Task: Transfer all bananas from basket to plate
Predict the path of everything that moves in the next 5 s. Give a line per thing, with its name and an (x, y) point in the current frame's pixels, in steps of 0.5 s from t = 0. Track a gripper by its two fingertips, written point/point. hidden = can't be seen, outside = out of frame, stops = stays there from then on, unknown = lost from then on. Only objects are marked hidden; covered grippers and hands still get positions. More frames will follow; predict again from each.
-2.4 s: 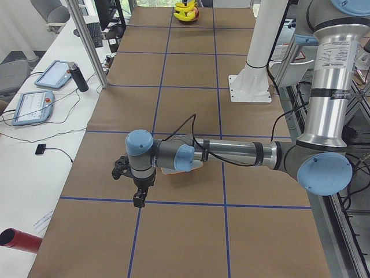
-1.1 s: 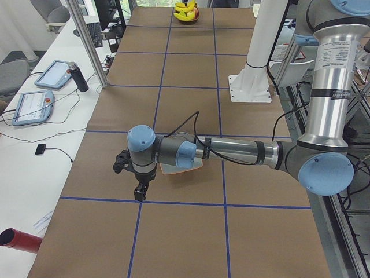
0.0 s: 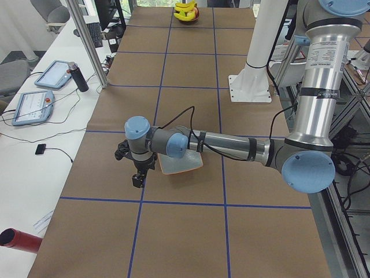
robot's left gripper: (142, 186)/(153, 170) (142, 185)/(152, 169) (140, 184)/(150, 168) (137, 181)/(148, 165) stops
robot's right gripper: outside (176, 2)/outside (175, 3)/outside (176, 4)/outside (176, 6)/(179, 1) (176, 7)/(180, 2) (177, 7)/(181, 2) (178, 8)/(182, 2) (179, 9)/(182, 4) stops

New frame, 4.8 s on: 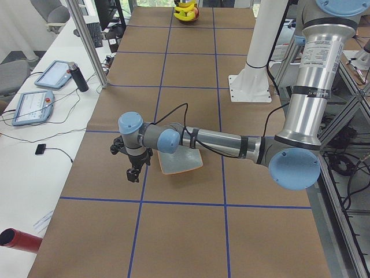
yellow banana: (184, 4) (183, 1) hidden hidden hidden (163, 36) (167, 36) (173, 37) (177, 37) stops
robot's left gripper: (137, 181)/(148, 166) (137, 181)/(148, 166) (138, 182)/(149, 166) (136, 178)/(147, 163) (133, 170)/(143, 156) (126, 154)/(135, 139) (141, 116)/(143, 102) (157, 89)/(155, 74) (167, 67)/(162, 51) (179, 48)/(173, 32) (185, 45)/(180, 29)
robot's right gripper: (179, 8)/(180, 5) (177, 5)/(178, 3) outside outside (150, 13)/(152, 11) (151, 33)/(154, 31) (154, 41)/(158, 40) (159, 39)/(164, 38) (162, 40)/(166, 40) stops

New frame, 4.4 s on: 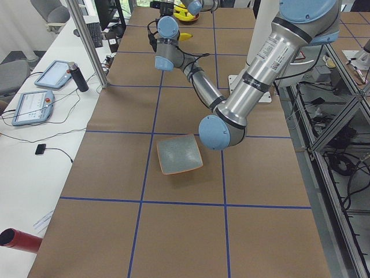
yellow banana: (179, 37) (180, 36) (180, 35) (182, 35) (184, 35) (185, 35) (185, 36) (183, 36) (182, 37) (179, 59) (175, 83)
robot's left gripper: (176, 51)/(170, 35) (185, 46)/(179, 30) (186, 45)/(180, 29) (187, 44)/(181, 29) (187, 45)/(182, 30) (188, 44)/(183, 31) (187, 42)/(185, 34) (187, 42)/(184, 35) (187, 44)/(184, 37) (185, 56)/(182, 50) (180, 77)/(177, 70)
robot's right gripper: (162, 40)/(167, 40) (163, 40)/(167, 40) (164, 40)/(168, 40) (166, 40)/(170, 40) (168, 41)/(172, 41) (168, 41)/(173, 41) (169, 41)/(173, 41) (168, 41)/(174, 41) (166, 38)/(175, 40) (163, 35)/(173, 36) (161, 32)/(169, 33)

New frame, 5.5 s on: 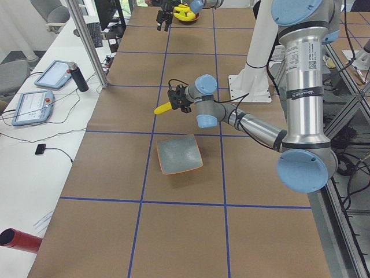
yellow banana: (171, 106) (174, 124) (174, 127) (173, 127) (172, 129) (171, 134) (171, 138) (171, 140) (170, 142) (170, 145) (174, 148)
robot's left gripper: (178, 108)/(176, 101) (183, 126)/(180, 119) (182, 130)/(179, 123) (182, 134)/(180, 127) (181, 131)/(181, 125) (176, 139)/(177, 134) (176, 142)/(178, 139) (175, 144)/(178, 143) (174, 146)/(177, 146) (175, 149)/(179, 149) (176, 148)/(183, 148)

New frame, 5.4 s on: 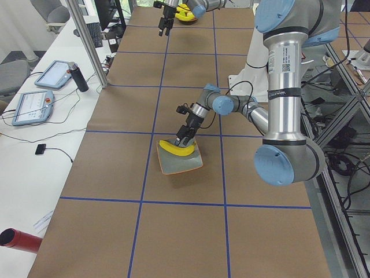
robot's left gripper: (177, 144)/(184, 143) (176, 131)/(185, 129) (172, 117)/(182, 112) (172, 117)/(181, 111) (170, 117)/(179, 111) stops
robot's right gripper: (161, 37)/(167, 37) (161, 34)/(166, 33) (163, 26)/(166, 23) (167, 19)/(168, 13) (170, 12)/(170, 6) (176, 14)/(175, 8) (176, 16)/(174, 9) (177, 17)/(175, 11) (179, 18)/(177, 12) stops

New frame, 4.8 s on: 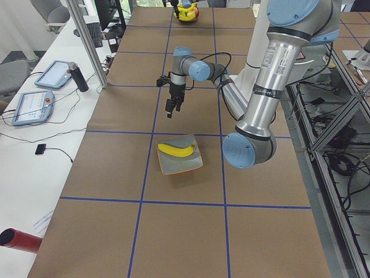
curved yellow banana: (186, 9) (186, 9) (186, 9) (186, 9) (186, 9) (185, 9) (184, 9) (182, 9) (181, 11) (179, 18) (178, 25)
robot's left gripper: (170, 118)/(178, 112) (169, 119)/(177, 113) (168, 120)/(176, 114) (168, 120)/(176, 114) (169, 120)/(177, 114) (170, 120)/(177, 113) (172, 120)/(179, 113) (173, 120)/(180, 114) (173, 119)/(180, 112) (172, 110)/(179, 103) (177, 93)/(181, 83)
robot's right gripper: (180, 19)/(178, 14) (180, 20)/(178, 14) (180, 20)/(178, 15) (179, 19)/(179, 16) (179, 19)/(179, 16) (178, 18)/(177, 16) (176, 15)/(176, 13) (175, 12)/(174, 9) (167, 10)/(167, 8) (163, 15)/(164, 13) (165, 23)/(166, 21)

